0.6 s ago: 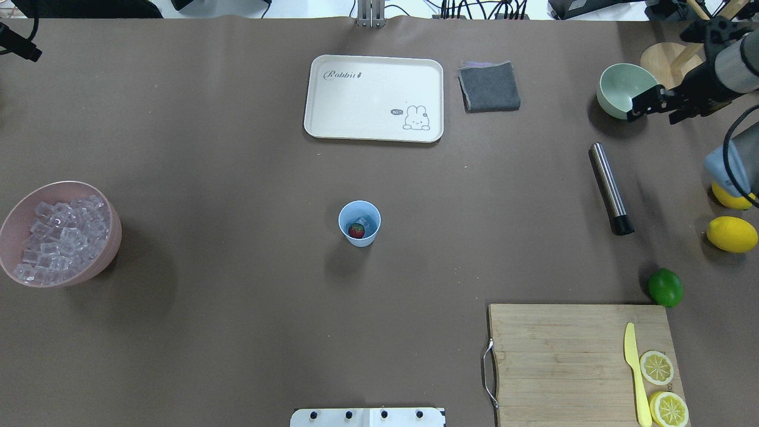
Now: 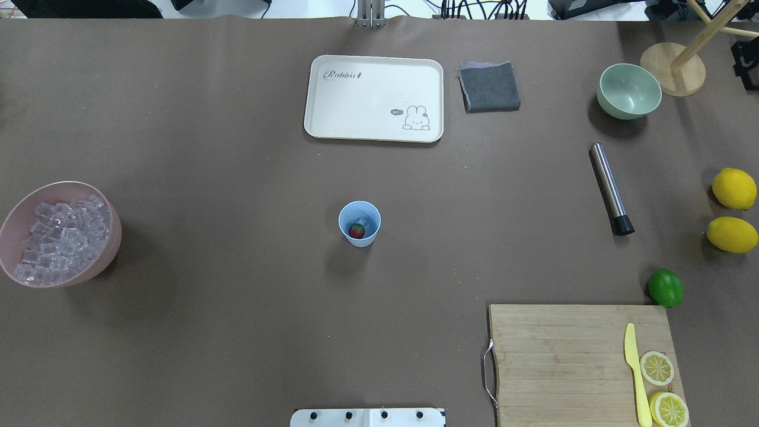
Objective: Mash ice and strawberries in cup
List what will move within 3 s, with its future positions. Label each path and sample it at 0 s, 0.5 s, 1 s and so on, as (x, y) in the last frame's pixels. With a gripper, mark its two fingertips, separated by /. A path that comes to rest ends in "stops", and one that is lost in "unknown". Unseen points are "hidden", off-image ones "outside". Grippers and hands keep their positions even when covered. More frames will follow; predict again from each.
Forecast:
robot's right gripper: (751, 66)/outside outside outside outside stops

